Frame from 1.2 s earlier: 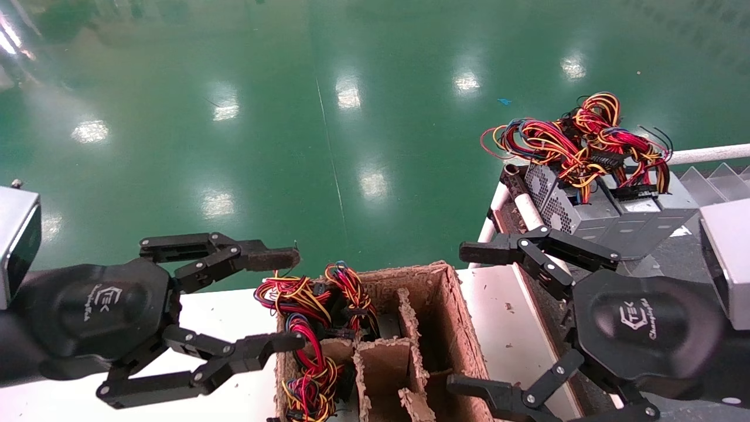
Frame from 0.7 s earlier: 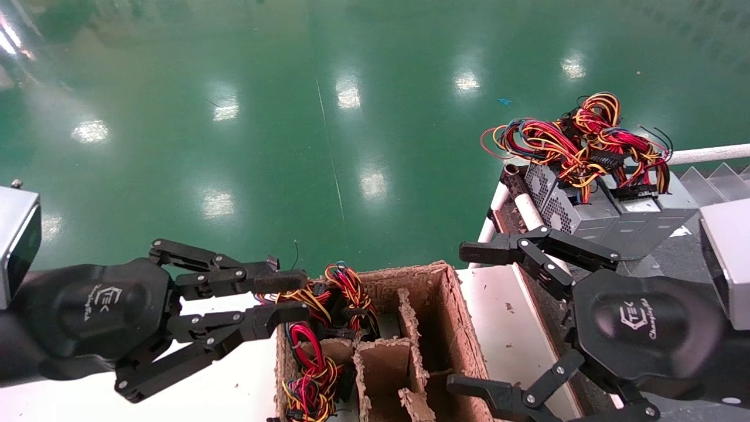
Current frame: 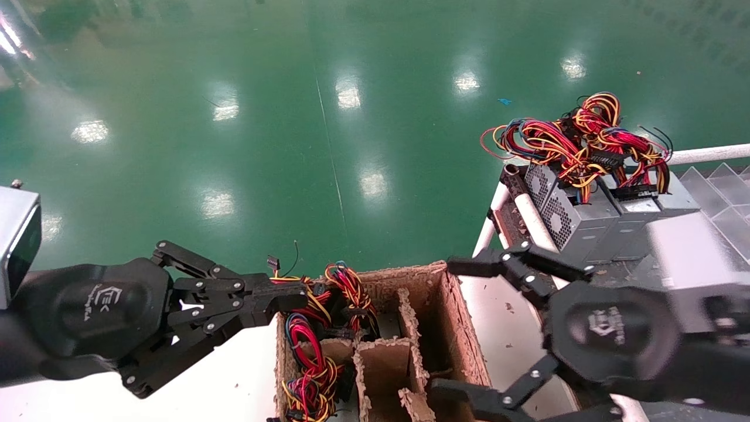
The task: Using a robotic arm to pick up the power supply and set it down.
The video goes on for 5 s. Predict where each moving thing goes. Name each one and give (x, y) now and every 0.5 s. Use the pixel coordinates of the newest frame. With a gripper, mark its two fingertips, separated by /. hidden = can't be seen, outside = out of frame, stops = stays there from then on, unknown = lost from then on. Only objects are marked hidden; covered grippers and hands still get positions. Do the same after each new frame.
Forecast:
grey power supply with coloured cables: (319, 415) (319, 415) (319, 415) (320, 412) (323, 408) (337, 375) (427, 245) (593, 212) (645, 243) (632, 245) (618, 248)
robot's left gripper: (309, 299)/(308, 293) (308, 305)/(308, 287) (303, 328)/(303, 268) (290, 356)/(291, 249) (283, 367)/(285, 242) stops
robot's right gripper: (431, 392)/(441, 296) outside/(372, 360) outside/(324, 393) outside/(304, 403) outside/(291, 406) (305, 334)/(311, 320) (475, 117)/(481, 104) (646, 110)/(655, 98) outside (739, 209)/(748, 199) (667, 191)/(675, 181)

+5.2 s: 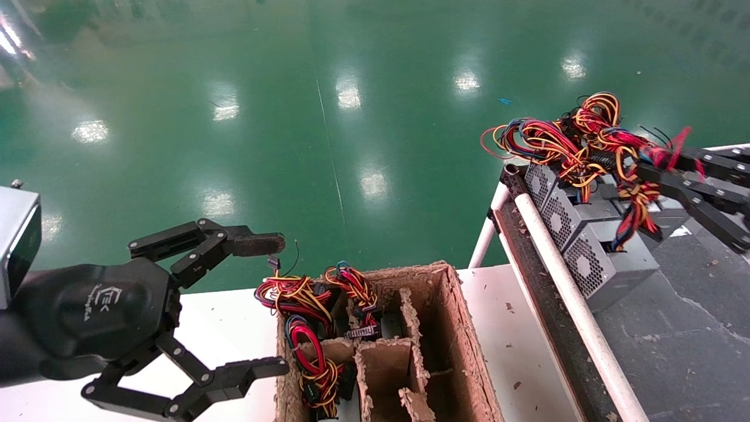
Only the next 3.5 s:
robot's right gripper: (645, 176)/(652, 167) (622, 159)/(630, 149) (626, 163)/(641, 144) (586, 192)/(611, 151) (540, 235)/(564, 175) (497, 289)/(514, 213) (459, 366)/(467, 266) (448, 396)/(454, 285)

